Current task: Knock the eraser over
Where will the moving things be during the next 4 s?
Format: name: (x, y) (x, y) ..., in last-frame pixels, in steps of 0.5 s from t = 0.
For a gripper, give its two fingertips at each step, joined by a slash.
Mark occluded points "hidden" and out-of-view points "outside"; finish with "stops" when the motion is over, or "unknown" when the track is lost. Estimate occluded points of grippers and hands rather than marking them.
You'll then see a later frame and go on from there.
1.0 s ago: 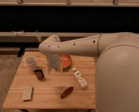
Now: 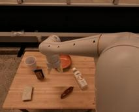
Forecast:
black rectangular eraser: (39, 74) (39, 74) (39, 74) (39, 74) (39, 74) (39, 74) (39, 74) (40, 79) (41, 85)
robot's right gripper: (49, 75)/(62, 73) (49, 75)/(62, 73) (48, 75)/(62, 73) (46, 72)/(59, 70) (42, 69)/(55, 67) (40, 67)/(52, 64) (38, 70)/(50, 67) (36, 75)/(48, 71) (38, 76)/(50, 73)

